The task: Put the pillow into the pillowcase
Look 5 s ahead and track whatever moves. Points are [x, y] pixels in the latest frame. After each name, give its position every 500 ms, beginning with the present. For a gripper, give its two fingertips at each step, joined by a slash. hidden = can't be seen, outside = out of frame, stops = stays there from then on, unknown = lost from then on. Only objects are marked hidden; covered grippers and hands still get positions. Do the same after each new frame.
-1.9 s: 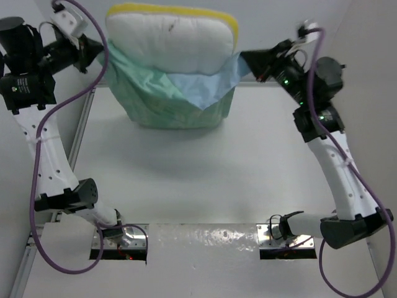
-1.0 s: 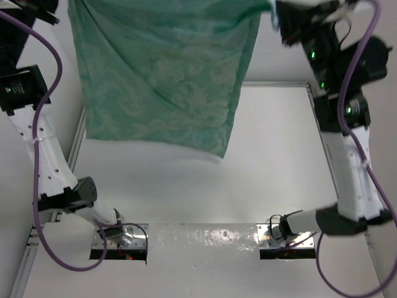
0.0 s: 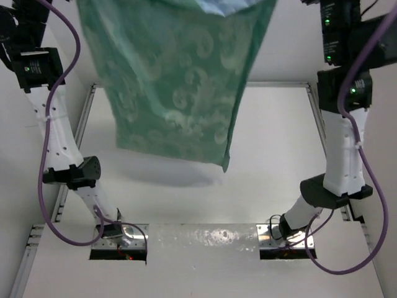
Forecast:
white pillow with yellow edge: [177, 68] [189, 65] [201, 53] [187, 100] [182, 155] [174, 121] [176, 118] [177, 119] [177, 112] [181, 110] [185, 109]
green and blue pillowcase: [177, 74] [191, 71] [202, 58] [194, 106] [181, 178] [175, 145] [179, 139] [183, 138] [183, 128] [184, 122] [185, 117]
robot's left gripper: outside outside outside [102, 49]/[131, 64] [89, 91]/[117, 97] [107, 103]/[129, 114] [162, 134]/[165, 153] [176, 151]/[175, 169] [181, 136]/[183, 137] [195, 119]/[197, 120] [200, 117]/[201, 117]
robot's right gripper: outside outside outside [211, 107]/[227, 90] [203, 151]/[217, 139] [196, 121]/[198, 121] [210, 96]/[230, 93] [220, 174]/[239, 173] [218, 124]/[230, 126] [220, 127]/[225, 128] [204, 131]/[217, 134]

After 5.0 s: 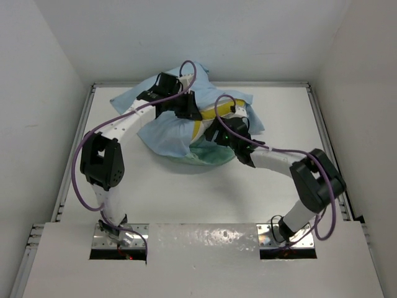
green and blue pillowcase: [185, 117] [185, 117] [186, 117] [186, 117] [187, 118] [190, 119] [192, 118] [198, 127] [199, 127] [199, 124] [200, 122]
robot's left gripper: [200, 117]/[201, 117] [201, 117]/[202, 117] [201, 119]/[203, 119] [202, 118]/[203, 119] [200, 118]/[201, 118] [205, 146]/[206, 147] [208, 141]/[211, 146] [202, 106]/[211, 119] [178, 125]/[189, 135] [177, 135]/[179, 136] [182, 131]/[183, 132]
robot's right gripper: [205, 132]/[219, 135] [214, 130]/[214, 130] [224, 133]/[234, 137] [214, 132]/[226, 136] [227, 136]/[227, 136] [242, 144]/[243, 144] [239, 116]/[239, 117] [239, 120]/[256, 121] [219, 158]/[232, 158] [214, 157]/[214, 157] [208, 150]/[209, 149]

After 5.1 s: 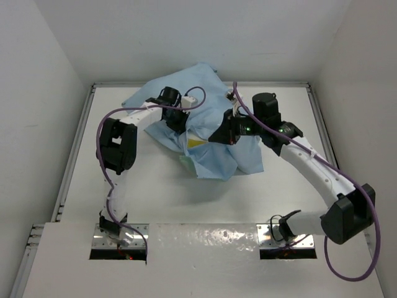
white pillow with yellow edge: [189, 110] [190, 113] [191, 117] [191, 117] [183, 110] [165, 93] [138, 116] [146, 137] [164, 127] stops
green and blue pillowcase: [200, 121] [200, 127] [201, 133] [202, 133] [193, 120] [169, 92] [145, 114] [161, 137] [178, 128] stops
robot's left gripper: [182, 132]/[183, 132] [164, 110]/[179, 117] [116, 98]/[133, 98] [125, 102]/[136, 103] [124, 108]/[124, 108] [40, 41]/[41, 41] outside [62, 58]/[63, 57] [82, 93]/[100, 86] [71, 87]/[92, 82] [79, 125]/[102, 124]
robot's right gripper: [208, 139]/[208, 139] [215, 126]/[235, 122] [205, 183]/[220, 167] [202, 215]/[213, 198] [224, 185]/[225, 185] [259, 78]/[259, 77] [310, 84]/[310, 83] [279, 91]/[279, 91] [262, 83]/[280, 88] [261, 89]/[283, 93] [265, 161]/[287, 166]

